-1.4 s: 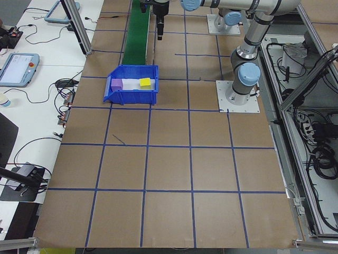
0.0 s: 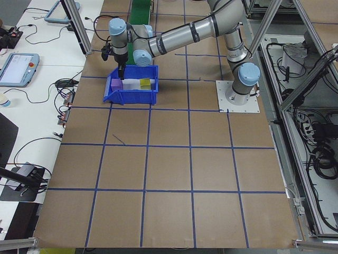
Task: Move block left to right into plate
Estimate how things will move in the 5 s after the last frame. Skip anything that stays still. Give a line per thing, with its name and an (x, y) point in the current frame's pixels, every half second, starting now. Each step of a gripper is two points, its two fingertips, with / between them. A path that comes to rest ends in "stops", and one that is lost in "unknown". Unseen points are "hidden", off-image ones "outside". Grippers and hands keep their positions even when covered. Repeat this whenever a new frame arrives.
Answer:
purple block: (117, 85) (117, 85) (116, 84) (115, 83) (115, 80) (122, 65) (128, 50) (131, 51) (134, 54) (134, 53) (134, 50)
right gripper: (121, 80)/(121, 76) (116, 86)/(117, 79) (113, 88)/(114, 81) (112, 87)/(113, 80) (112, 84)/(113, 78) (118, 69)/(119, 63) (125, 54)/(126, 48) (128, 56)/(129, 50) (131, 59)/(132, 53) (129, 50)/(130, 45) (127, 54)/(128, 48)

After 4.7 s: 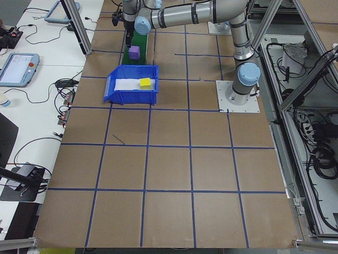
purple block: (134, 52) (135, 49) hidden hidden hidden (136, 36) (137, 33) (137, 31) hidden hidden hidden
yellow block: (145, 84) (145, 84) (145, 84) (145, 84) (146, 84) (146, 84) (143, 80) (141, 74) (138, 66) (135, 58) (134, 53)
right gripper: (128, 47)/(129, 41) (127, 58)/(127, 52) (133, 72)/(134, 66) (141, 86)/(141, 80) (141, 88)/(142, 81) (141, 89)/(142, 82) (138, 86)/(139, 79) (135, 80)/(136, 74) (132, 72)/(133, 65) (129, 63)/(130, 57) (127, 57)/(128, 51)

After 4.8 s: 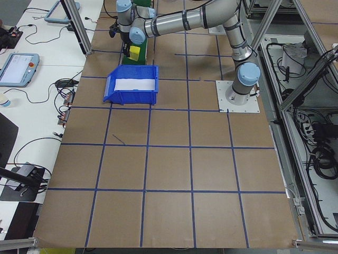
yellow block: (134, 53) (134, 54) (134, 55) (134, 54) (134, 50) (134, 47) (135, 44) (135, 41) (136, 38) (136, 35) (136, 32)
right gripper: (127, 57)/(128, 51) (128, 58)/(129, 52) (128, 59)/(129, 52) (130, 52)/(131, 46) (134, 38)/(135, 34) (143, 35)/(143, 32) (153, 35)/(153, 32) (158, 35)/(158, 33) (161, 36)/(161, 34) stops

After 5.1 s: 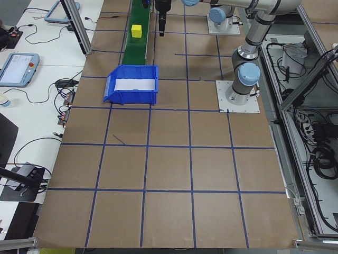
yellow block: (136, 31) (137, 28) (137, 25) (138, 23) (138, 20) (139, 18) (139, 16) (139, 13) (139, 10) (140, 8) hidden

